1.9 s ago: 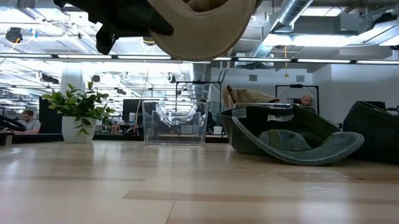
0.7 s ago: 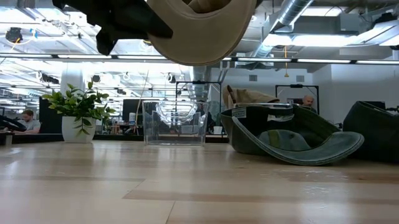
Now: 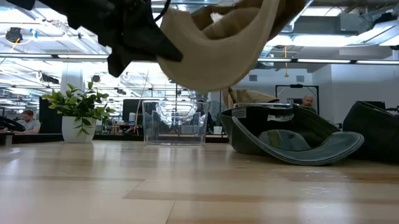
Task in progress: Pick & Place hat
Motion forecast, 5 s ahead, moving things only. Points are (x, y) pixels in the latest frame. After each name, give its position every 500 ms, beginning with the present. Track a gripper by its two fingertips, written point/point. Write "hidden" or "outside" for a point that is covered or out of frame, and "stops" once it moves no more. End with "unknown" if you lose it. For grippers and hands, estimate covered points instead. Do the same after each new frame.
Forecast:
tan baseball cap: (226, 30) (221, 17) (219, 18) (217, 22) (214, 25) (212, 23) (211, 19) (211, 17) (211, 17) (211, 19) (214, 24)
robot's left gripper: (181, 59)/(181, 59) (178, 36)/(178, 35) (177, 39)/(177, 38) (182, 46)/(182, 45) (179, 52)/(179, 51) (178, 51)/(179, 51) (179, 38)/(179, 38) (179, 37)/(180, 36) (179, 38)/(179, 37) (178, 41)/(178, 40) (179, 45)/(179, 45)
robot's right gripper: outside (185, 11)/(185, 11) outside outside outside outside outside outside outside outside outside

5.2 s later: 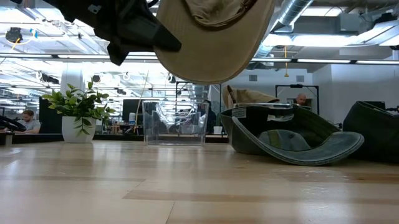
tan baseball cap: (216, 26) (213, 30) (212, 32) (224, 35) (243, 40) (256, 37) (262, 32) (266, 58) (263, 84) (260, 100) (260, 107)
robot's left gripper: (179, 49)/(180, 48) (175, 53)/(175, 52) (172, 57)/(173, 56) (173, 56)/(173, 56) (176, 58)/(176, 56) (175, 64)/(179, 53) (179, 58)/(183, 44) (180, 56)/(184, 42) (181, 54)/(185, 40) (182, 52)/(186, 37) (183, 54)/(188, 40)
robot's right gripper: outside outside outside/(241, 2) (243, 7)/(243, 23) (241, 17)/(241, 18) outside outside (257, 29)/(257, 29) (251, 59)/(251, 59) (247, 81)/(247, 81) (243, 84)/(243, 83)

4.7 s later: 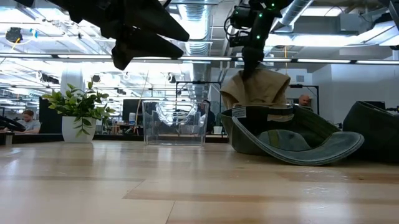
tan baseball cap: (259, 103) (261, 109) stops
robot's left gripper: (183, 54)/(188, 40) (183, 54)/(188, 41) (183, 54)/(188, 41) (183, 55)/(187, 42) (182, 56)/(187, 43) (182, 57)/(186, 44) (182, 58)/(187, 47) (190, 58)/(193, 46) (190, 56)/(192, 42) (190, 60)/(195, 45) (212, 110)/(220, 98)
robot's right gripper: (244, 80)/(244, 79) (246, 86)/(246, 85) (250, 88)/(250, 84) (245, 85)/(245, 82) (248, 84)/(248, 81) (246, 75)/(247, 70) (254, 56)/(255, 56) outside (328, 13)/(328, 13) (353, 33)/(353, 34) (365, 39)/(365, 39)

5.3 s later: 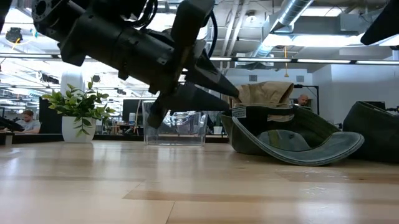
dark green baseball cap: (288, 135) (288, 135) (288, 135) (288, 135) (288, 135) (288, 135) (275, 118) (254, 88) (234, 58) (222, 32) (223, 19)
robot's left gripper: (229, 107)/(237, 97) (230, 115)/(237, 106) (229, 124)/(236, 115) (225, 131)/(237, 116) (232, 125)/(242, 110) (239, 143)/(250, 129) (244, 135)/(245, 134) (228, 89)/(228, 89) (182, 40)/(182, 39) (163, 38)/(163, 37) (166, 23)/(166, 22)
robot's right gripper: (364, 42)/(364, 42) (365, 41)/(365, 41) (365, 40)/(365, 40) (368, 40)/(368, 41) (368, 41)/(368, 41) (368, 40)/(368, 40) (367, 39)/(367, 39) outside outside outside (238, 13)/(238, 13)

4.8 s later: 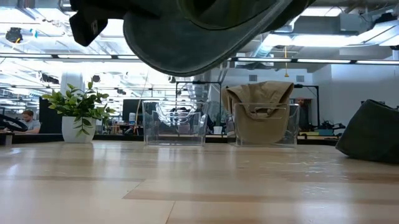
dark green baseball cap: (218, 17) (231, 22) (219, 6) (221, 12) (224, 17) (227, 22) (228, 22) (229, 20) (230, 19) (233, 18) (236, 18)
robot's left gripper: (160, 17)/(160, 17) (172, 28)/(173, 27) (166, 1)/(166, 0) (168, 11)/(168, 10) (171, 15)/(171, 14) (171, 20)/(172, 19) (181, 35)/(181, 35) (190, 36)/(191, 36) (193, 27)/(193, 26) (193, 26)/(194, 25) (186, 5)/outside
robot's right gripper: outside (235, 22)/(235, 22) (243, 33)/(243, 33) (253, 5)/(253, 5) outside outside outside/(299, 4) (288, 17)/(296, 27) (260, 39)/(270, 44) (255, 46)/(255, 46) (271, 38)/(271, 38)

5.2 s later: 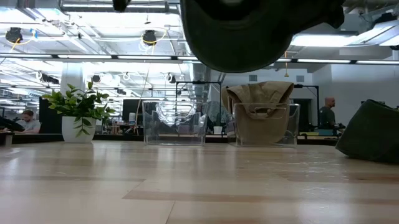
dark green baseball cap: (237, 17) (224, 26) (218, 30) (219, 31) (216, 33) (203, 35) (195, 38) (185, 62) (175, 72) (174, 62) (172, 72)
robot's left gripper: outside outside outside (174, 5)/outside (171, 14)/outside (171, 14)/outside (170, 17)/(171, 8) (170, 33)/(170, 33) (173, 30)/(173, 30) (164, 26)/(164, 26) (170, 50)/(170, 50)
robot's right gripper: (271, 42)/(272, 42) (257, 53)/(257, 53) (259, 53)/(259, 53) (264, 52)/(264, 52) (263, 54)/(263, 54) (245, 62)/(245, 62) (240, 57)/(240, 57) (235, 57)/(238, 62) (229, 64)/(235, 68) (242, 23)/(244, 32) (243, 17)/(245, 25)

